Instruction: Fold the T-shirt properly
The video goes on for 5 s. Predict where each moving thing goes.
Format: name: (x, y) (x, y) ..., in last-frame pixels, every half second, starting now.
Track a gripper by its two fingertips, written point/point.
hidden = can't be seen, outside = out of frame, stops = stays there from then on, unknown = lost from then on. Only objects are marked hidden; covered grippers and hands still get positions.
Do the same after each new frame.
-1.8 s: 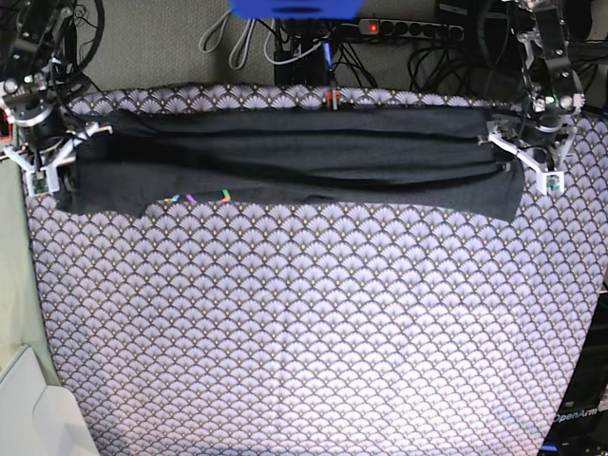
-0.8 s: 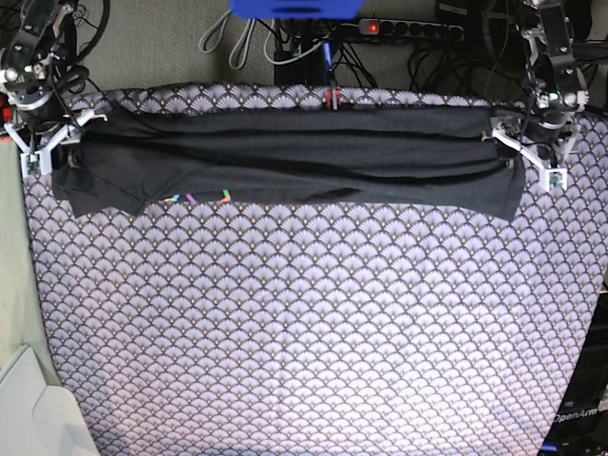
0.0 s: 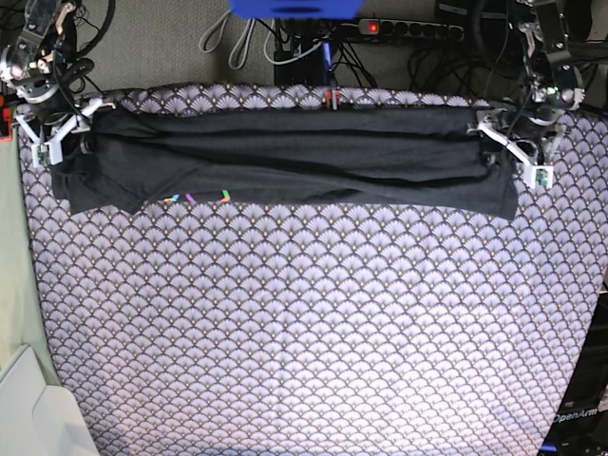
black T-shirt with colorful print: (287, 159) (283, 159) (248, 160) (225, 159) (214, 160) (210, 160) stops
robot's left gripper: (518, 158)/(487, 159) (499, 166)/(495, 166) (411, 184)/(406, 184) (301, 156)/(297, 155) (268, 177)/(263, 175) (254, 180)/(249, 179) (237, 171)/(233, 169) (264, 178)/(209, 156) (302, 212)/(242, 197) (411, 214)/(409, 214) (480, 192)/(478, 193)
robot's right gripper: (94, 147)/(74, 150) (94, 147)/(74, 150) (93, 147)/(74, 150) (93, 147)/(73, 151) (89, 148)/(70, 152) (89, 148)/(69, 152) (90, 148)/(70, 151) (90, 147)/(70, 150) (81, 149)/(61, 153) (39, 150)/(19, 150) (144, 170)/(121, 179)

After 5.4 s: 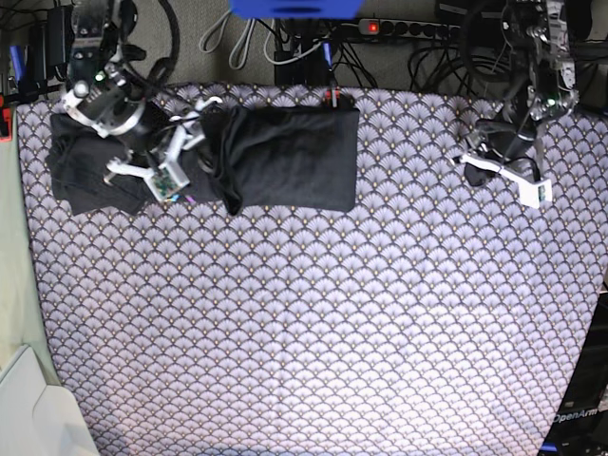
black T-shirt with colorful print: (207, 160) (207, 160) (207, 160) (207, 160) (207, 159) (212, 159) (221, 159) (233, 160) (252, 160) (275, 162) (277, 162)
robot's left gripper: (478, 181)/(477, 181) (475, 178)/(474, 178) (475, 184)/(474, 184) (476, 184)/(475, 185) (477, 184)/(476, 185) (478, 185)/(477, 186) (478, 185)/(477, 186) (499, 187)/(498, 188) (554, 158)/(553, 158) (565, 144)/(564, 145) (565, 145)/(564, 145)
robot's right gripper: (212, 163)/(190, 178) (238, 171)/(215, 185) (133, 182)/(111, 190) (92, 168)/(64, 174) (76, 173)/(50, 175) (83, 167)/(58, 167) (80, 166)/(75, 166) (128, 186)/(122, 188) (247, 178)/(241, 181) (318, 178)/(313, 182) (332, 172)/(328, 176)

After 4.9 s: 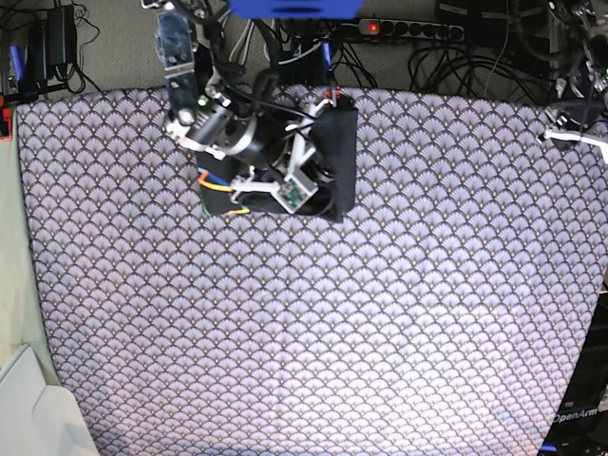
robot's left gripper: (565, 144)/(564, 145) (564, 144)/(563, 145) (563, 144)/(562, 145) (562, 145)/(561, 146) (562, 144)/(561, 145) (563, 144)/(562, 145) (562, 143)/(561, 144) (562, 143)/(561, 144) (553, 151)/(552, 152) (548, 160)/(546, 161) (546, 151)/(545, 151)
robot's right gripper: (329, 171)/(325, 175) (332, 176)/(328, 180) (366, 171)/(348, 196) (215, 230)/(199, 238) (244, 199)/(243, 199) (308, 148)/(307, 149) (263, 186)/(262, 187) (329, 122)/(328, 123) (340, 110)/(339, 111) (327, 170)/(326, 171) (339, 199)/(339, 200)

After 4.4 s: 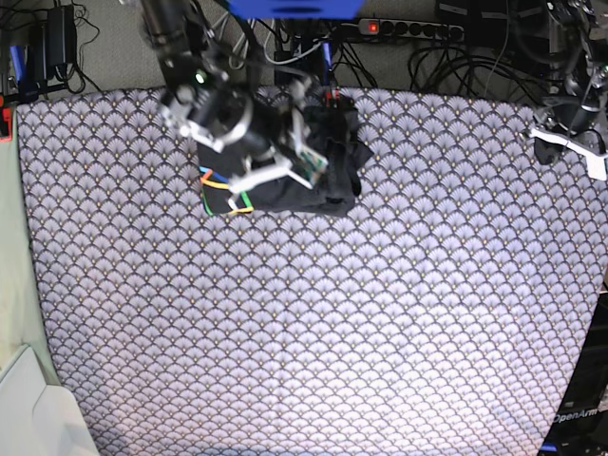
black T-shirt with colorful print: (280, 161) (281, 161) (281, 161) (281, 161) (281, 161) (281, 161) (281, 161) (281, 161) (280, 161) (278, 166) (270, 175)
robot's left gripper: (547, 160)/(546, 161) (547, 151)/(546, 151) (545, 149)/(544, 149) (450, 174)/(433, 171) (409, 188)/(398, 189) (408, 185)/(382, 185) (371, 173)/(345, 174) (353, 163)/(329, 168) (344, 160)/(319, 165) (333, 174)/(328, 176) (324, 183)/(319, 184)
robot's right gripper: (318, 160)/(317, 161) (338, 184)/(337, 185) (332, 223)/(331, 224) (201, 239)/(180, 255) (196, 208)/(174, 225) (195, 207)/(174, 223) (195, 209)/(173, 226) (193, 209)/(172, 226) (194, 208)/(173, 225) (182, 209)/(160, 225) (156, 216)/(133, 230)

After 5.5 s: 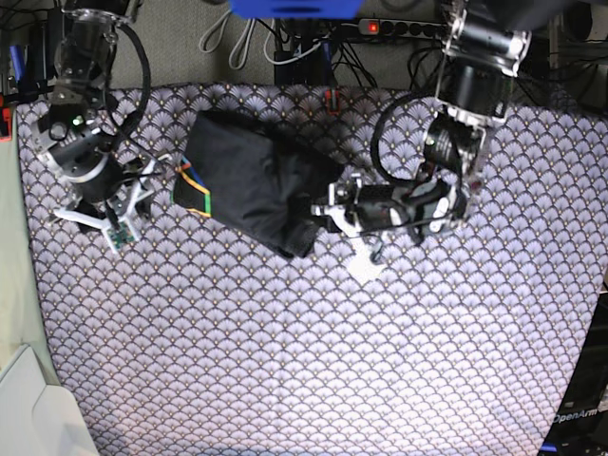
black T-shirt with colorful print: (257, 182) (245, 196) (233, 202) (224, 209) (217, 213) (217, 213) (220, 216) stops
robot's left gripper: (306, 212)/(299, 213) (286, 234)/(276, 230) (247, 261)/(242, 251) (227, 251)/(223, 241) (214, 260)/(210, 249) (227, 270)/(215, 239) (223, 312)/(203, 250) (359, 366)/(310, 318) (546, 260)/(490, 235) (593, 170)/(538, 156) (602, 135)/(547, 125)
robot's right gripper: (145, 216)/(122, 229) (81, 222)/(57, 229) (26, 207)/(3, 208) (11, 192)/outside (11, 191)/outside (12, 191)/outside (16, 189)/outside (19, 188)/outside (137, 239)/(115, 249) (221, 240)/(219, 241) (244, 269)/(242, 270)

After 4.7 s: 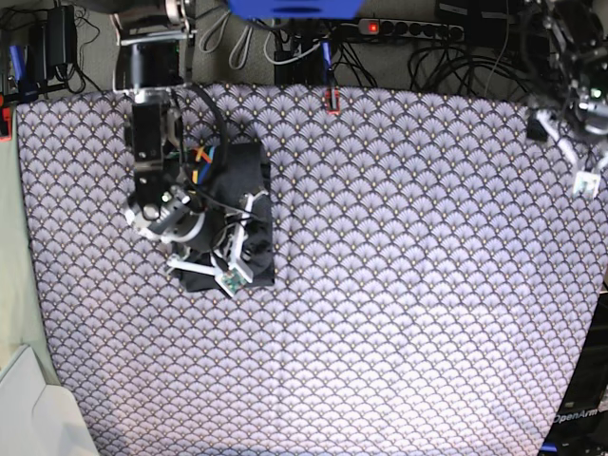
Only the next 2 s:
robot's left gripper: (601, 153)/(546, 143) (599, 133)/(545, 123) (572, 132)/(517, 116) (541, 80)/(536, 79) (490, 18)/(489, 17)
robot's right gripper: (247, 249)/(246, 250) (243, 275)/(242, 276) (204, 269)/(202, 271) (77, 154)/(76, 154) (71, 55)/(70, 55)

